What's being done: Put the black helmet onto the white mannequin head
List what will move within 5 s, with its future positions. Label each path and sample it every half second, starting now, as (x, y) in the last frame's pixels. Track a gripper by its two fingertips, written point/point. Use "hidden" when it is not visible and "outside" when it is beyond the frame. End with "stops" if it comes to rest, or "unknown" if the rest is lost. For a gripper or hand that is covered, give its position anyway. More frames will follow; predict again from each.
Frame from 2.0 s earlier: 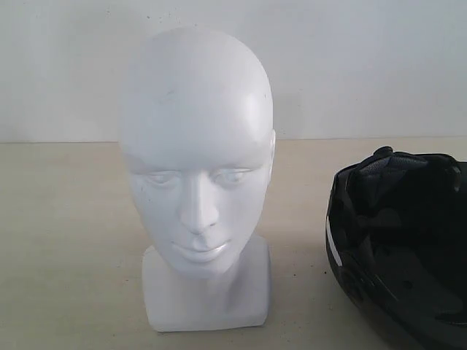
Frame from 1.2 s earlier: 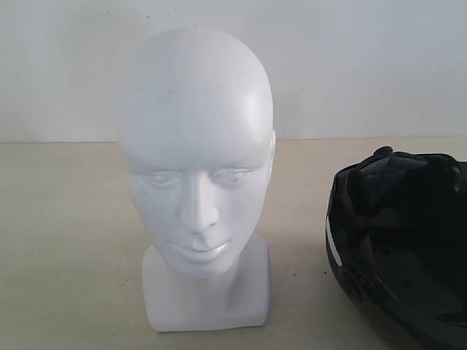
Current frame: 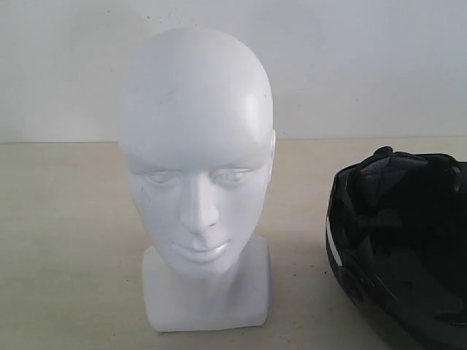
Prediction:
black helmet with tinted visor: (422, 249) (422, 249) (422, 249) (422, 249) (422, 249) (422, 249) (422, 249) (422, 249) (423, 249) (427, 246) (429, 238)
right gripper: outside outside outside outside (412, 268)/(437, 287) (355, 287)/(387, 303) (341, 292)/(373, 306) (328, 297)/(358, 308) (317, 299)/(348, 306) (320, 295)/(354, 293) (318, 273)/(355, 270)

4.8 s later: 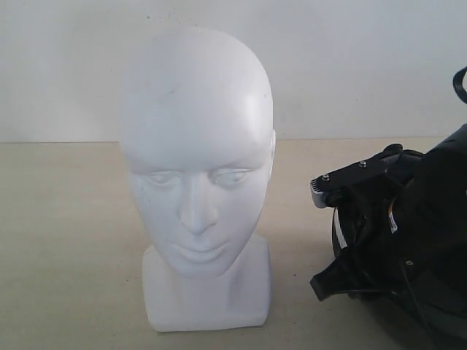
black helmet with tinted visor: (428, 246) (435, 214) (449, 160) (464, 36) (464, 2) hidden hidden hidden hidden hidden hidden
right gripper: (321, 295)/(355, 293) (321, 240)/(359, 237) (332, 185)/(369, 181) outside outside outside outside outside outside outside outside

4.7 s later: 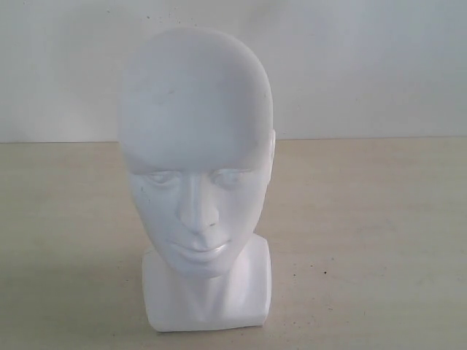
black helmet with tinted visor: hidden (466, 0) hidden (383, 11) (223, 13) (22, 15) (16, 26) (11, 36) (12, 48) (23, 58) (45, 66)

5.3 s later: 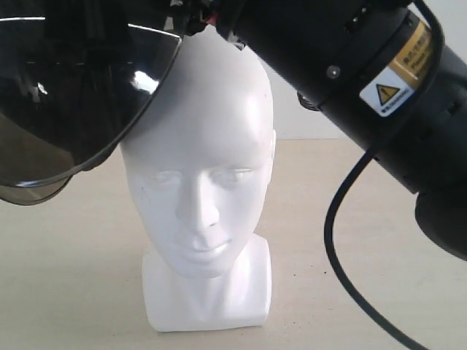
black helmet with tinted visor: (57, 62) (73, 66) (74, 66) (98, 80) (132, 89) (144, 90) (150, 88) (156, 86) (157, 86) stops
right gripper: (157, 11)/(164, 0) (171, 26)/(175, 0) (173, 26)/(177, 0) (204, 55)/(201, 26) (253, 70)/(246, 41) (271, 71)/(262, 43) (280, 68)/(271, 41) (289, 66)/(278, 40) (291, 66)/(280, 40) (292, 67)/(281, 42) (296, 69)/(285, 43)

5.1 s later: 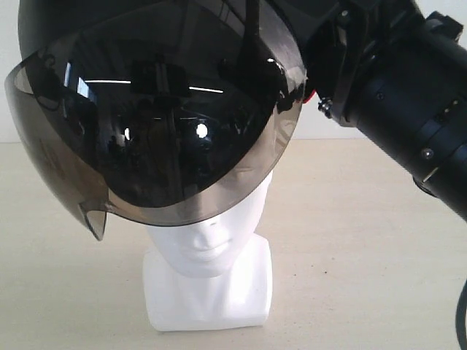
black helmet with tinted visor: (161, 86) (164, 89) (167, 92) (176, 92) (187, 106) (191, 117) stops
right gripper: (296, 69)/(285, 44) (305, 72)/(294, 47) (315, 75)/(303, 50) (329, 78)/(316, 52) outside outside outside outside outside outside outside
left gripper: outside outside outside outside (193, 4)/(174, 15) (193, 4)/(174, 15) (192, 3)/(174, 11) (190, 1)/(174, 5) (188, 0)/(174, 0) outside outside

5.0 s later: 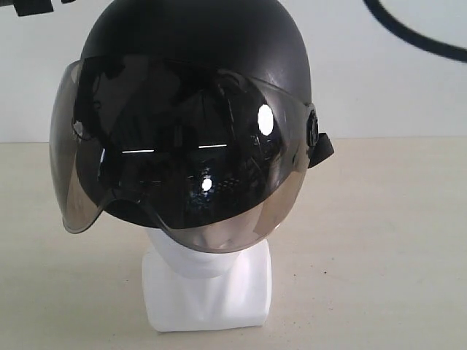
black helmet with tinted visor: (188, 117) (188, 117) (188, 117) (188, 117) (188, 119) (188, 124) (189, 131) stops
right gripper: outside (107, 25)/(133, 11) (109, 43)/(137, 27) (111, 54)/(140, 38) (117, 59)/(145, 42) (124, 76)/(150, 65) (122, 105)/(147, 109) (108, 116)/(136, 121) (116, 111)/(145, 116) (119, 122)/(147, 126) (120, 128)/(148, 132)

